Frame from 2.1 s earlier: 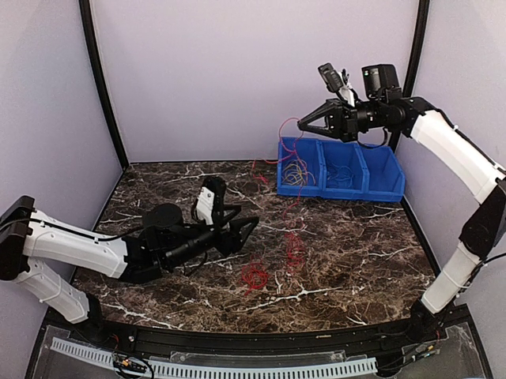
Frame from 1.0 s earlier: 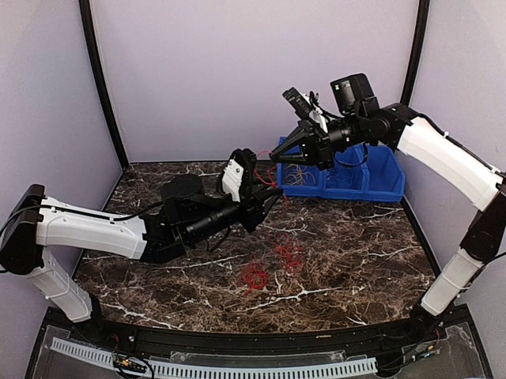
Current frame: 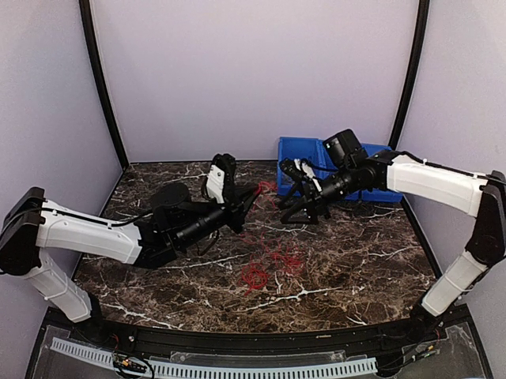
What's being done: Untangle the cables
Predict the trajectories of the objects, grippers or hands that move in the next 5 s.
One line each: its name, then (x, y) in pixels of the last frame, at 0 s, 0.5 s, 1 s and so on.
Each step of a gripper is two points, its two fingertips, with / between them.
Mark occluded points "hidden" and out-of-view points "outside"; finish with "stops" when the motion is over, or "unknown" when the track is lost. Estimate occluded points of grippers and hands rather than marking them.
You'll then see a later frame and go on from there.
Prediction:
red cable: (259, 223) (240, 215) (191, 174) (105, 110) (192, 171) (235, 202) (248, 212) (250, 212) (262, 204) (320, 161) (348, 145)
robot's left gripper: (259, 188)/(260, 188) (234, 183)/(235, 183) (162, 114)/(162, 114) (104, 72)/(105, 71) (203, 139)/(203, 140) (249, 175)/(249, 175) (258, 182)/(259, 182) (261, 184)/(261, 185) (263, 184)/(263, 184) (274, 203)/(276, 205) (253, 244)/(259, 249)
robot's right gripper: (282, 220)/(280, 207) (281, 261)/(282, 250) (282, 260)/(282, 259) (284, 260)/(285, 253) (281, 211)/(280, 197) (275, 172)/(269, 153) (278, 179)/(268, 160) (267, 172)/(266, 171) (287, 139)/(287, 139) (317, 126)/(317, 126) (363, 94)/(363, 94)

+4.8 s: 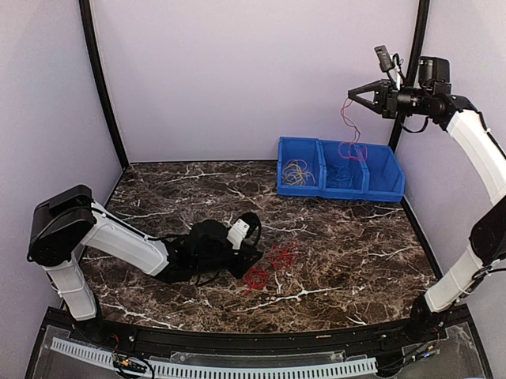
red cable: (352, 137) (352, 152) (376, 160) (379, 180) (379, 181) hidden hidden hidden (379, 181) stops
red cable: (283, 257) (283, 257) (283, 257) (283, 257) (283, 257) (283, 257) (283, 257) (282, 255) (325, 204) (353, 193) (333, 188)
robot's left gripper: (256, 250)/(262, 255) (245, 232)/(253, 237) (237, 219)/(245, 224) (234, 221)/(243, 227) (232, 238)/(243, 243) (267, 239)/(279, 242) (264, 256)/(273, 257) (268, 249)/(269, 249) (204, 204)/(205, 204) (192, 209)/(194, 209) (231, 201)/(244, 204)
robot's right gripper: (349, 95)/(349, 95) (382, 101)/(383, 101) (383, 135)/(383, 135) (382, 160)/(389, 160) (337, 186)/(342, 180) (305, 239)/(308, 232) (297, 251)/(300, 246) (293, 241)/(293, 241) (345, 180)/(345, 180) (365, 158)/(365, 158) (342, 163)/(342, 163)

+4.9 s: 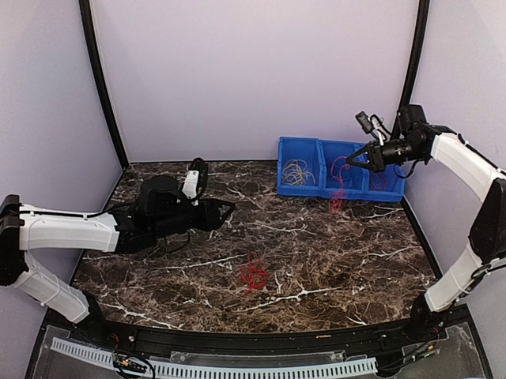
red cable: (338, 187) (299, 197) (305, 194) (309, 191) (323, 155) (344, 149) (361, 140) (385, 155) (381, 170) (379, 174) (378, 174)
robot's left gripper: (223, 205)/(235, 206) (285, 181)/(303, 191) (314, 202)/(315, 204) (307, 218)/(309, 220) (304, 225)/(307, 228) (290, 246)/(294, 250) (273, 227)/(279, 232) (264, 231)/(270, 236) (258, 228)/(265, 233) (242, 228)/(253, 233) (229, 256)/(239, 259)
robot's right gripper: (347, 161)/(347, 161) (321, 163)/(321, 163) (317, 145)/(316, 145) (323, 112)/(323, 112) (343, 92)/(342, 92) (365, 87)/(365, 86) (379, 101)/(379, 101) (398, 106)/(399, 106) (384, 148)/(389, 149) (388, 147)/(399, 147) (313, 220)/(314, 209)

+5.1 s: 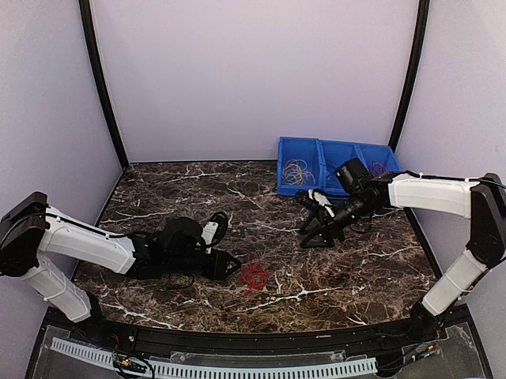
red cable: (254, 276) (254, 276) (259, 269) (269, 252) (273, 250) (274, 249) (274, 249) (276, 246) (276, 247) (275, 246) (268, 242)
robot's left gripper: (230, 263)/(241, 266) (244, 274)/(252, 275) (248, 271)/(253, 271) (240, 269)/(242, 269) (227, 259)/(236, 263) (251, 245)/(260, 249) (239, 255)/(248, 258) (258, 246)/(267, 250) (262, 236)/(265, 237) (269, 235)/(270, 235) (233, 238)/(233, 238)
robot's right gripper: (302, 245)/(301, 232) (279, 283)/(277, 269) (266, 275)/(266, 275) (281, 247)/(281, 247) (282, 244)/(282, 244) (281, 243)/(281, 243) (282, 241)/(282, 240) (282, 241)/(282, 240) (282, 241)/(282, 240) (282, 241)/(282, 240) (297, 237)/(297, 237)

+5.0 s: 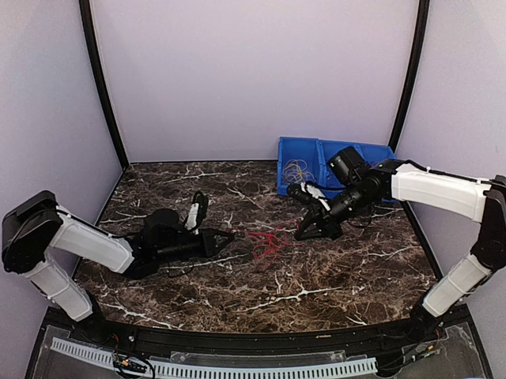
red cable: (268, 242) (267, 241) (299, 231) (299, 229) (272, 238) (262, 242) (260, 243) (261, 244) (266, 226) (286, 181) (306, 190)
robot's left gripper: (233, 238)/(233, 238) (195, 257)/(196, 257) (185, 256)/(185, 256) (182, 252)/(183, 252) (190, 268)/(191, 268) (188, 266)/(188, 266) (187, 265)/(187, 264) (186, 266)/(186, 266) (184, 268)/(185, 268) (175, 273)/(175, 273) (158, 277)/(159, 277)
robot's right gripper: (297, 237)/(297, 237) (312, 229)/(312, 229) (353, 217)/(353, 217) (371, 218)/(373, 218) (331, 247)/(333, 239) (283, 248)/(285, 238) (269, 231)/(273, 223) (267, 234)/(271, 230) (271, 215)/(272, 215) (352, 132)/(352, 132) (406, 133)/(406, 133)

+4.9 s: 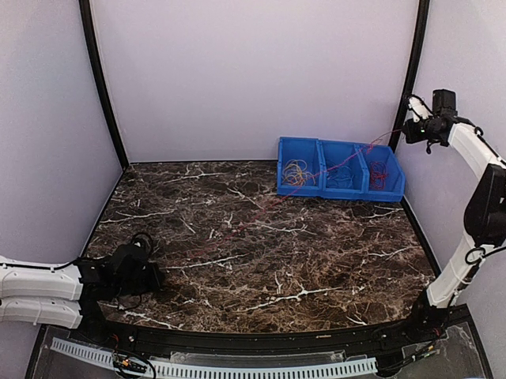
red cable: (304, 186) (312, 200) (277, 181) (246, 188) (248, 218) (264, 228) (283, 230) (293, 242) (298, 259) (298, 265) (295, 268)
robot's left gripper: (163, 276)/(163, 276) (150, 278)/(150, 278) (113, 208)/(114, 208) (57, 194)/(57, 193) (128, 214)/(129, 214) (161, 212)/(161, 211) (254, 183)/(255, 183) (296, 186)/(296, 186) (283, 238)/(283, 238) (281, 240)/(284, 240) (271, 233)/(277, 232)
robot's right gripper: (402, 129)/(402, 129) (416, 134)/(417, 134) (411, 154)/(411, 154) (407, 162)/(407, 162) (347, 185)/(347, 185) (335, 171)/(335, 171) (311, 188)/(311, 188) (306, 189)/(306, 189) (306, 234)/(310, 227) (308, 251)/(315, 239) (296, 253)/(301, 243)

